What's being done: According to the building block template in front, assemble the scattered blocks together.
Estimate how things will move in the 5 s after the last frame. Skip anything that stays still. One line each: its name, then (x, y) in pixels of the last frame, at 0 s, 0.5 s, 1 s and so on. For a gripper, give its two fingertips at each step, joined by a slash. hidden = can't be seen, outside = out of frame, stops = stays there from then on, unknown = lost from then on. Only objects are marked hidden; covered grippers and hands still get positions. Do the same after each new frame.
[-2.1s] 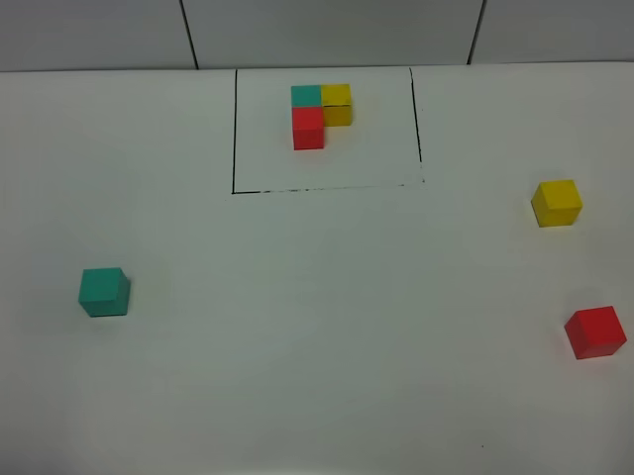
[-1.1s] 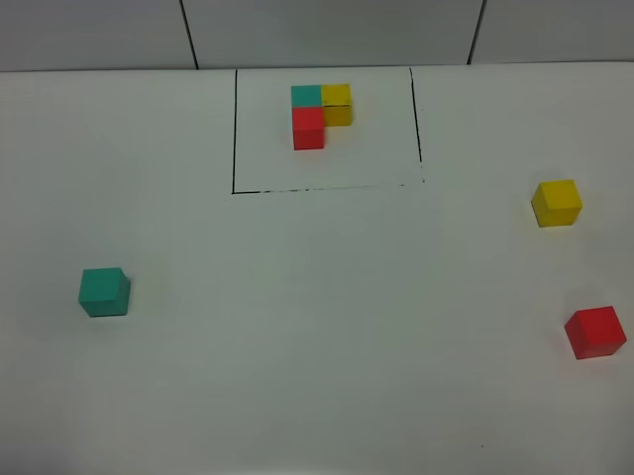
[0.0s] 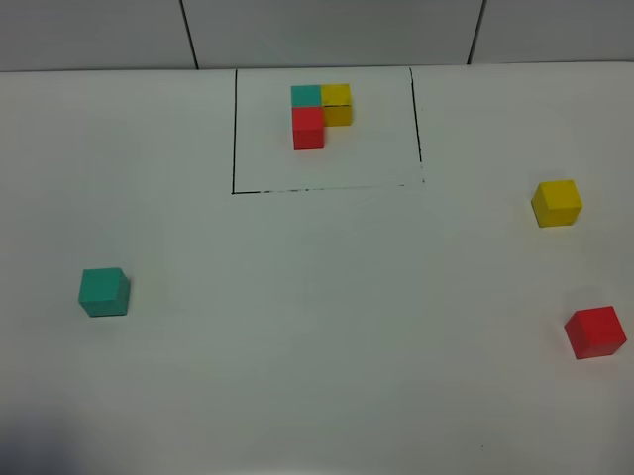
teal cube: (104, 292) (104, 292) (104, 292) (104, 292) (104, 292) (103, 292) (109, 285) (129, 265) hidden (316, 240) (324, 236)
left gripper: outside outside (10, 298)/(100, 294) (26, 291)/(116, 287) (41, 297)/(129, 292) (53, 310)/(130, 304) (79, 303)/(130, 303) (144, 263)/(182, 280) (268, 245)/(287, 267) (311, 237)/(321, 269) (320, 234)/(324, 267)

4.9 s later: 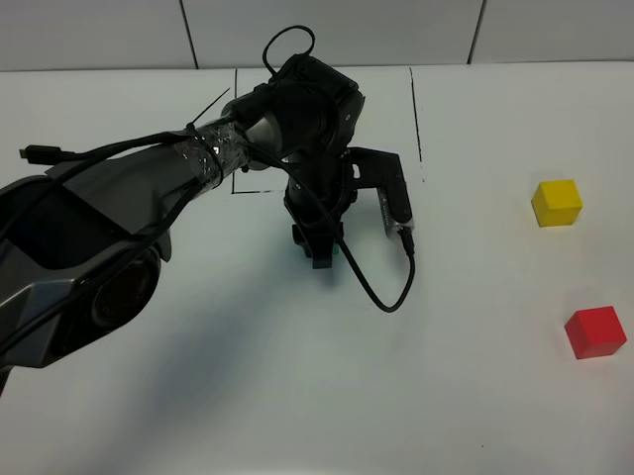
teal cube: (322, 236) (333, 237) stops
left gripper: (318, 234)/(323, 266) (329, 236)/(327, 270) (331, 222)/(329, 276) (261, 185)/(270, 228) (177, 143)/(198, 171) (2, 137)/(25, 152) outside outside outside outside outside

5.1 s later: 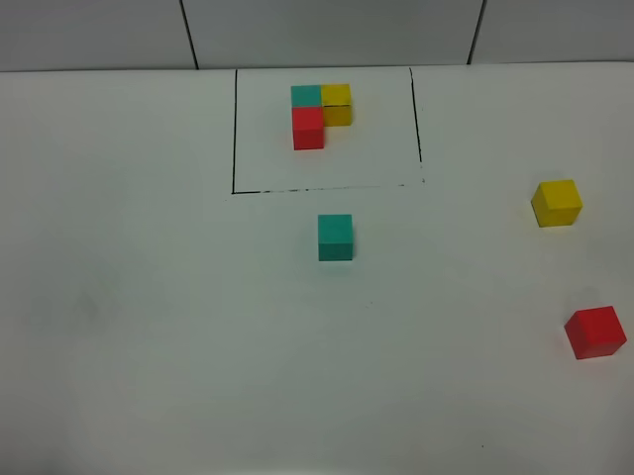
right gripper: outside outside outside outside (621, 274)/(600, 262) (603, 258)/(583, 250) (596, 254)/(578, 246) (582, 230)/(568, 222) (550, 216)/(538, 202) (546, 202)/(532, 206) (538, 205)/(523, 208)

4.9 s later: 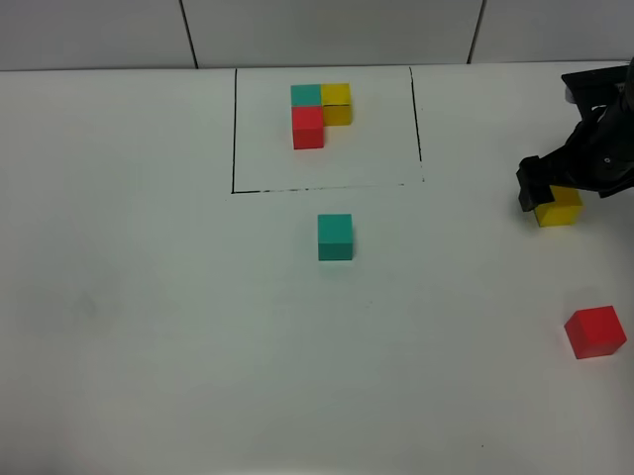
yellow cube: (557, 203) (537, 204) (516, 206) (461, 226) (394, 234) (377, 234) (373, 236) stops
right gripper: (542, 204)/(525, 209) (519, 213)/(514, 206) (495, 222)/(503, 203) (457, 257)/(458, 225) (408, 269)/(398, 234) (391, 269)/(384, 234) (387, 270)/(380, 235) (387, 271)/(380, 235) (387, 271)/(380, 235) (385, 270)/(379, 229) (382, 270)/(379, 221)

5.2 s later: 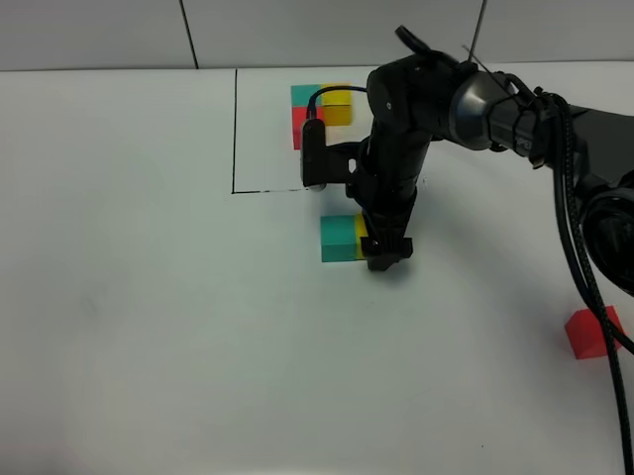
red cube: (595, 332) (595, 332) (595, 332) (595, 332) (595, 332) (551, 325) (423, 314) (375, 303) (328, 292) (335, 282) (341, 272)
right gripper: (381, 269)/(378, 218) (489, 272)/(473, 251) (567, 290)/(543, 288) (599, 333)/(577, 332) (588, 346)/(565, 349) (533, 345)/(571, 337) (402, 332)/(448, 331) (354, 322)/(399, 319) (305, 311)/(351, 307) (312, 301)/(357, 298) (319, 291)/(363, 289)

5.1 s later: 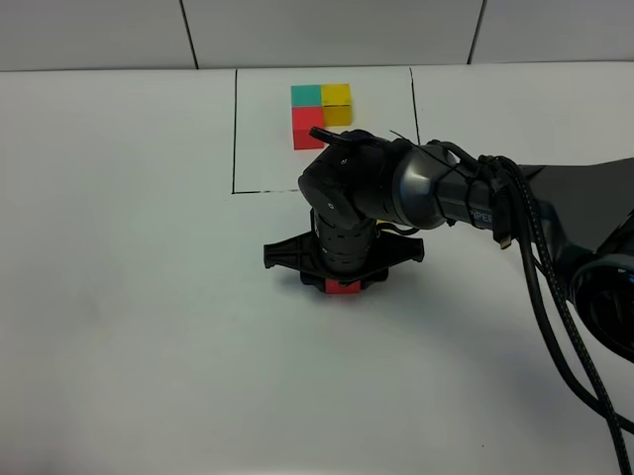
right gripper: (321, 289)/(365, 287) (321, 289)/(365, 286) (319, 288)/(365, 285) (306, 292)/(373, 285) (293, 297)/(388, 285) (378, 280)/(467, 266) (560, 229)/(555, 217) outside outside outside outside

